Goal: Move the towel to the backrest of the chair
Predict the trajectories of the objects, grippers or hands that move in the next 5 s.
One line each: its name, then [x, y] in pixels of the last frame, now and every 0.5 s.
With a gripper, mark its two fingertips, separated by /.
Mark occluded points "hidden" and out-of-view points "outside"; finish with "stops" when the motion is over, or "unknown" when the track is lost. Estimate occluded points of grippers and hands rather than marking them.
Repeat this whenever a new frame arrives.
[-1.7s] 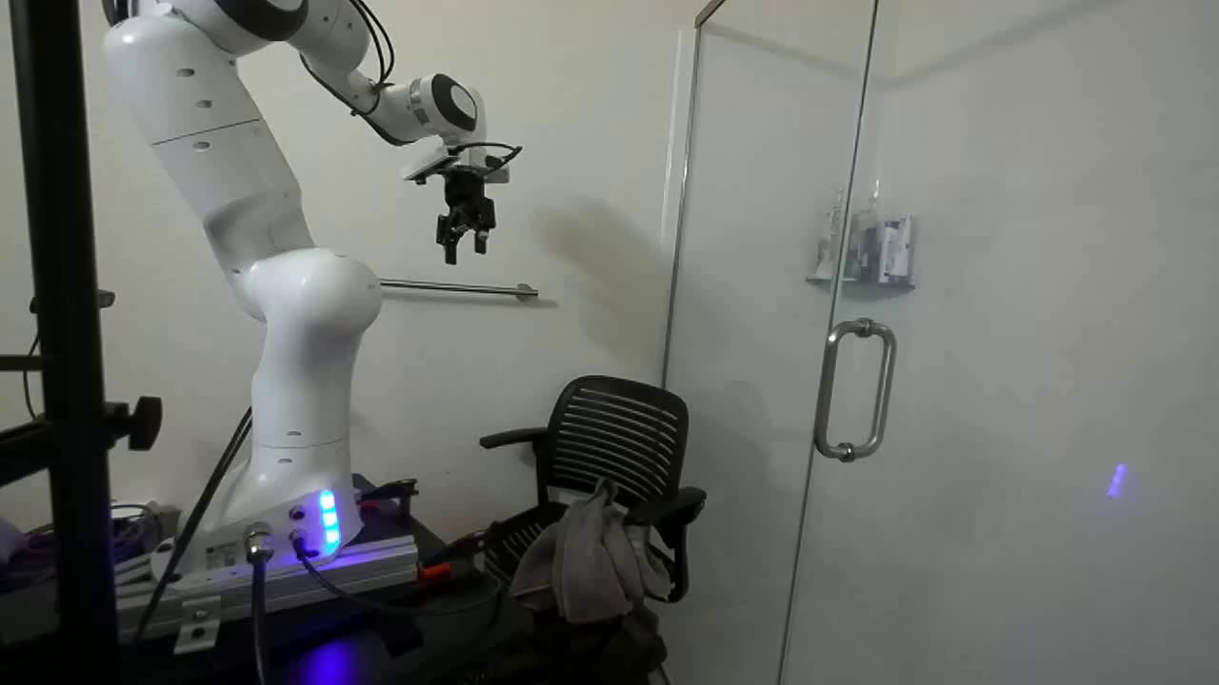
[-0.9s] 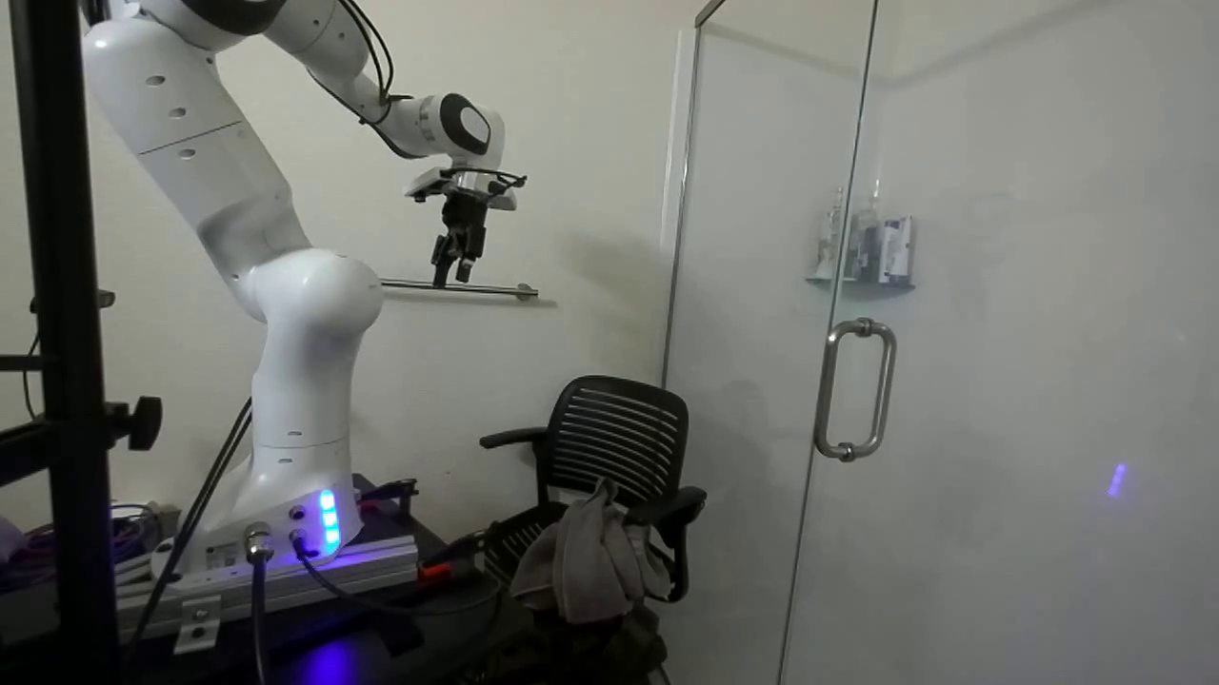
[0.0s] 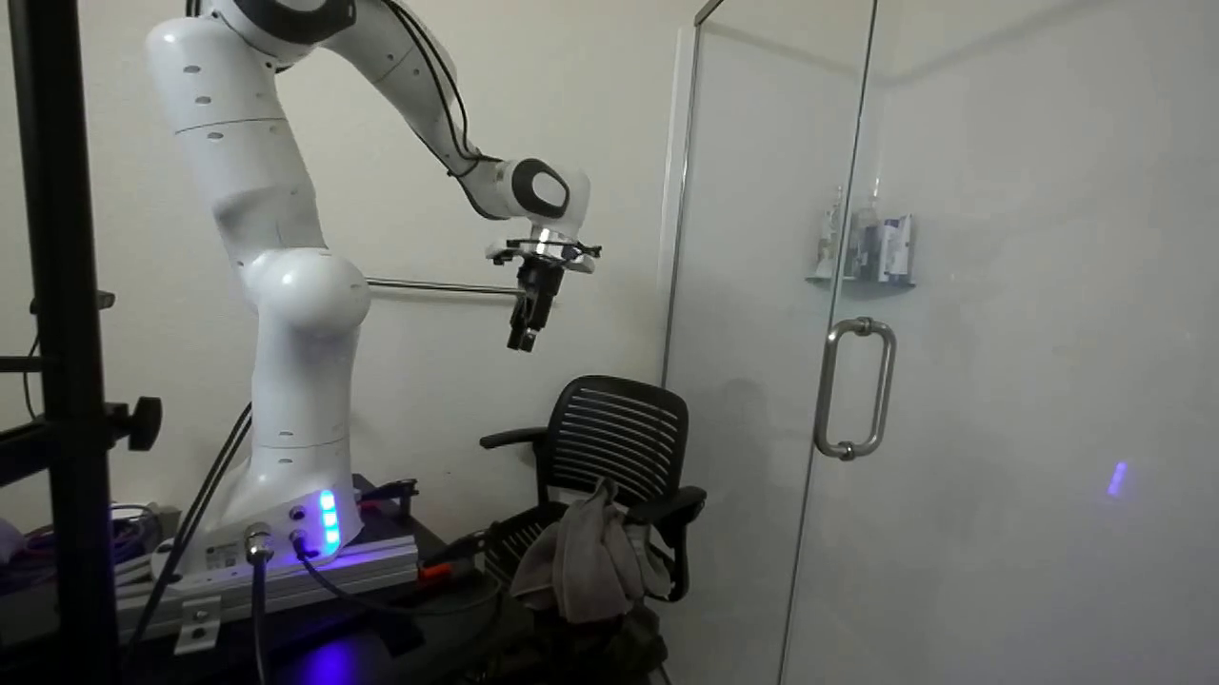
gripper: [527, 351]/[514, 349] [594, 387]/[574, 379] [602, 392]/[583, 385] [602, 450]/[591, 441] [596, 443]/[587, 430] [597, 474]/[588, 461] [607, 483]/[597, 472] [614, 465]/[601, 455] [612, 490]/[589, 474] [603, 511]/[576, 493] [612, 517]/[580, 506]

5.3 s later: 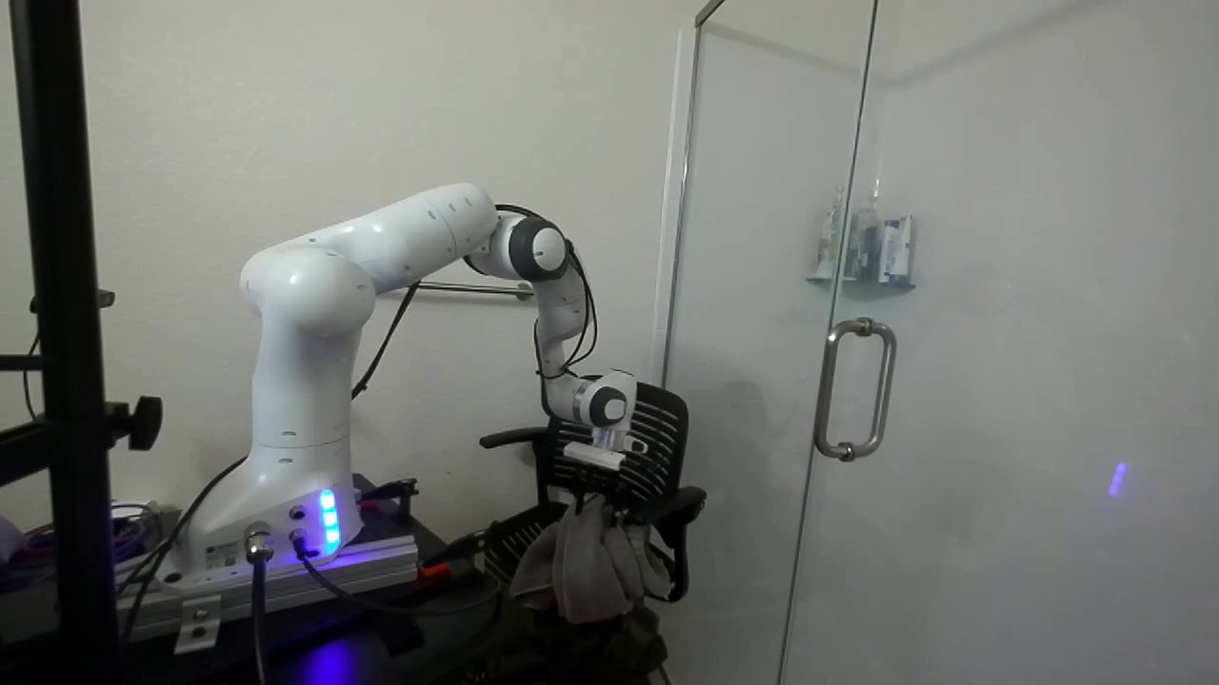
gray towel: [589, 559] [589, 562] [587, 557] [589, 527] [596, 484] [606, 467] [613, 463] [618, 436] [624, 410] [631, 413] [634, 440]
gripper: [611, 523]/[579, 513] [600, 536]/[579, 529] [591, 525]/[587, 523] [598, 460]/[594, 459] [627, 373]/[624, 373] [638, 325]/[635, 326] [649, 322]/[646, 324] [668, 278]/[665, 279] [659, 244]/[656, 245] [672, 285]/[670, 286] [685, 340]/[683, 340]

